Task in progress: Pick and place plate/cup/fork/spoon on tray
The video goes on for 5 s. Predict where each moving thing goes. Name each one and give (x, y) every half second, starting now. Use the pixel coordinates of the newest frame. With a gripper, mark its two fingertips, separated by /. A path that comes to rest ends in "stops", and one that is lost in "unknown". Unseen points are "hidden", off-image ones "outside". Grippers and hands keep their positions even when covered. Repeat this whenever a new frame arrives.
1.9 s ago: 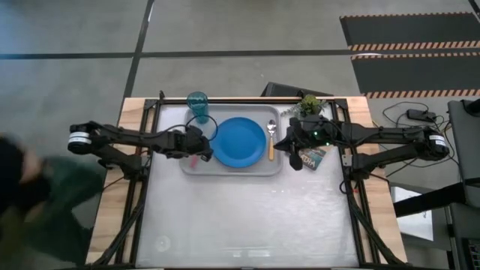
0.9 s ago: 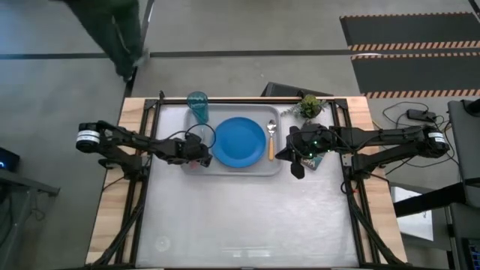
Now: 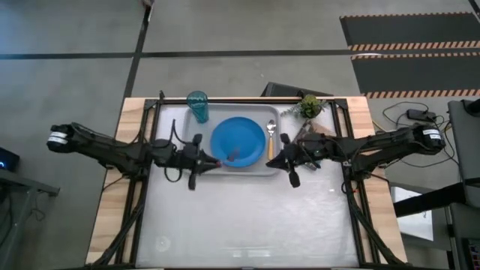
fork with pink handle: (221, 163) (225, 184) (227, 185) (228, 185) (223, 179) (223, 163) (221, 144) (206, 138) (200, 145) stops
robot's left gripper: (221, 161)/(221, 162) (228, 185)/(227, 186) (231, 186)/(231, 187) (231, 186)/(231, 187) (231, 185)/(230, 188) (210, 155)/(210, 164) (187, 132)/(190, 139) stops
robot's right gripper: (267, 165)/(267, 164) (249, 178)/(247, 173) (239, 188)/(233, 178) (231, 192)/(227, 187) (229, 188)/(229, 187) (221, 165)/(221, 163) (219, 138)/(219, 138) (205, 128)/(206, 128) (196, 141)/(196, 141) (198, 139)/(200, 139) (195, 140)/(201, 139)

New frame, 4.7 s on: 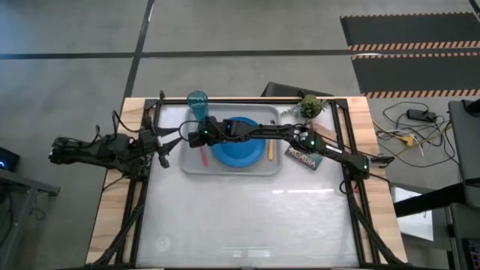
robot's left gripper: (183, 132)/(186, 139) (188, 136)/(190, 142) (204, 152)/(204, 152) (203, 158)/(203, 158) (208, 153)/(208, 153) (207, 155)/(207, 155) (203, 156)/(203, 156) (201, 153)/(201, 153) (204, 155)/(204, 155) (200, 156)/(200, 156) (197, 154)/(197, 154)
robot's right gripper: (197, 139)/(202, 138) (199, 144)/(203, 141) (219, 170)/(219, 169) (230, 181)/(230, 181) (242, 172)/(242, 172) (259, 169)/(259, 169) (274, 163)/(274, 163) (274, 167)/(274, 167) (281, 170)/(281, 169) (288, 161)/(288, 161) (298, 159)/(298, 159)

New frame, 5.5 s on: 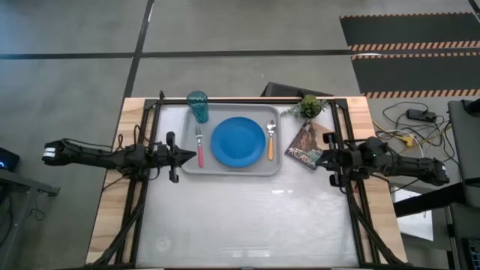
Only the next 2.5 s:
robot's left gripper: (198, 155)/(198, 155) (200, 157)/(200, 157) (201, 159)/(201, 159) (202, 162)/(202, 162) stops
robot's right gripper: (310, 164)/(310, 164) (321, 176)/(321, 175) (321, 178)/(321, 178) stops

